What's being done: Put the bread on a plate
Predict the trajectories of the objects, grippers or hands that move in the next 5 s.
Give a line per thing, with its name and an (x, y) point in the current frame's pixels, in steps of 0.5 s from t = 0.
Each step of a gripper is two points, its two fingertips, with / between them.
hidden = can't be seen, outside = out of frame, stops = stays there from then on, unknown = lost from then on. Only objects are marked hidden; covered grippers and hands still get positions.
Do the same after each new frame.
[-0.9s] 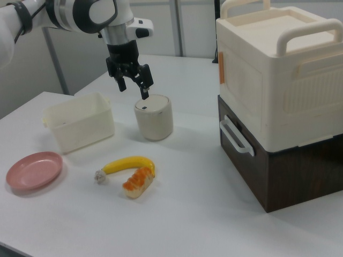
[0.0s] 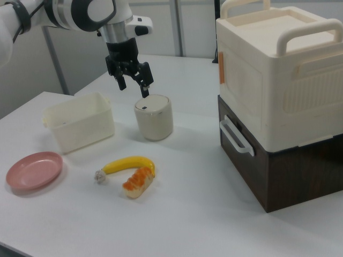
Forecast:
black two-finger gripper: (123, 89)/(145, 96) (121, 86)/(144, 94) (119, 84)/(143, 91) (116, 89)/(140, 97) (113, 95)/(136, 102) (110, 109)/(134, 117) (111, 133)/(133, 141) (118, 150)/(139, 159) (124, 167)/(145, 178) (127, 178)/(147, 189) (124, 180)/(145, 190)

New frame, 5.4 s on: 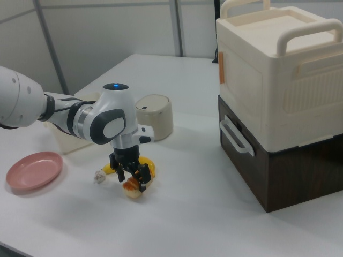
orange-topped bread roll: (138, 183) (138, 175) (139, 167) (128, 156) (97, 144) (68, 151) (39, 159) (37, 167) (38, 171) stops
black two-finger gripper: (122, 181)/(143, 191) (125, 174)/(142, 184) (128, 168)/(141, 176) (118, 158)/(129, 165) (87, 146)/(99, 152) (58, 153)/(71, 158) (28, 160)/(43, 165) (20, 168)/(41, 168) (27, 160)/(51, 159) (48, 136)/(71, 138) (75, 120)/(98, 125)

